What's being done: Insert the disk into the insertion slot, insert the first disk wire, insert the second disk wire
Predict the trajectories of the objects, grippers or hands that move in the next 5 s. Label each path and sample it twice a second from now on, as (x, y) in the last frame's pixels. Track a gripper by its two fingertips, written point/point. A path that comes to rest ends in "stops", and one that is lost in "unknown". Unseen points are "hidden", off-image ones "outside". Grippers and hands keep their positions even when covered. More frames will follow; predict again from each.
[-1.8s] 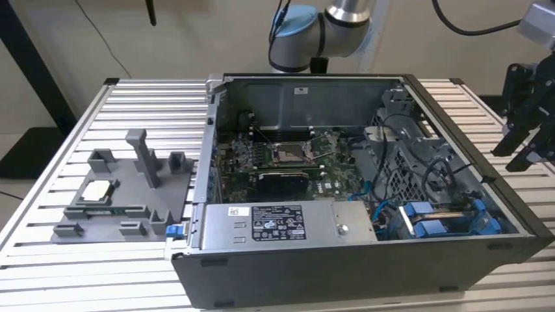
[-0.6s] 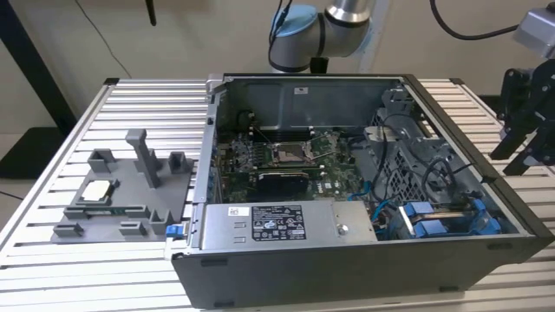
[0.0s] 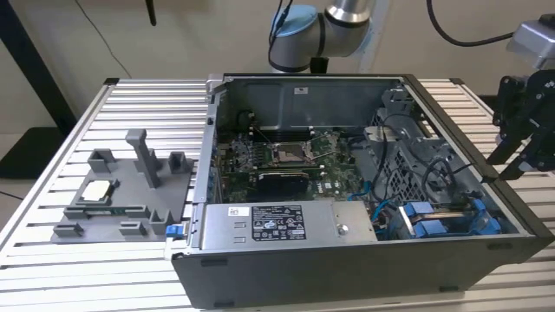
gripper: (495, 164)/(508, 178) (493, 168)/(505, 182) (492, 171)/(504, 185) (492, 171)/(504, 185) (492, 172)/(504, 186) (492, 172)/(504, 186) (491, 173)/(503, 187) (486, 168)/(497, 182) (481, 162)/(491, 176) stops

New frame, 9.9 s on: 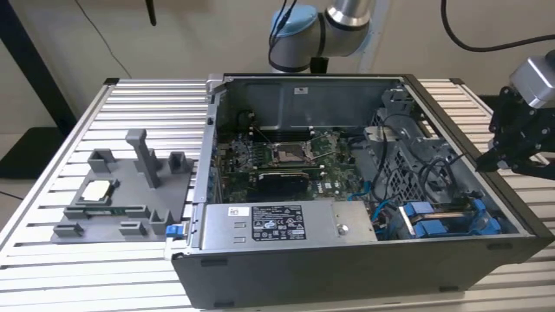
black disk wire with connector: (448, 165) (448, 165) (447, 165) (444, 165) (440, 165) (437, 165) (432, 167) (428, 169) stops
gripper: (485, 164)/(487, 167) (485, 164)/(487, 167) (486, 165)/(488, 169) (485, 168)/(487, 172) (479, 169)/(481, 173) (471, 169)/(474, 173) (452, 172)/(455, 176) (444, 175)/(446, 179) stops

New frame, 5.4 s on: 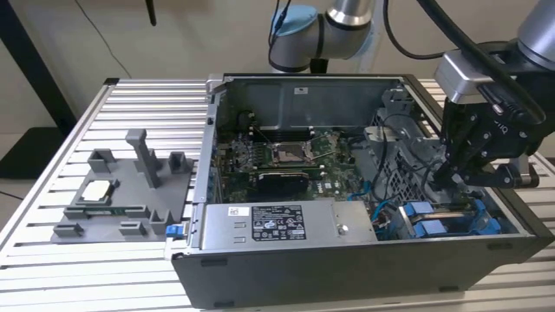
gripper: (443, 180)/(445, 184) (442, 181)/(444, 185) (442, 182)/(444, 186) (442, 182)/(444, 186) (442, 183)/(444, 187) (440, 187)/(443, 191) (442, 191)/(445, 195) (445, 194)/(447, 197) stops

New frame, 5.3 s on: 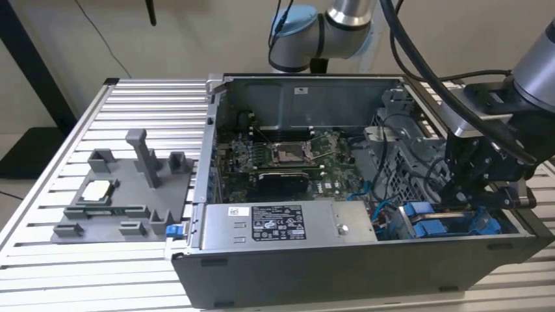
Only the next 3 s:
gripper: (449, 197)/(451, 200) (450, 197)/(452, 201) (449, 199)/(451, 203) (448, 200)/(450, 205) (452, 190)/(458, 199) (459, 181)/(464, 190) (464, 174)/(470, 183)

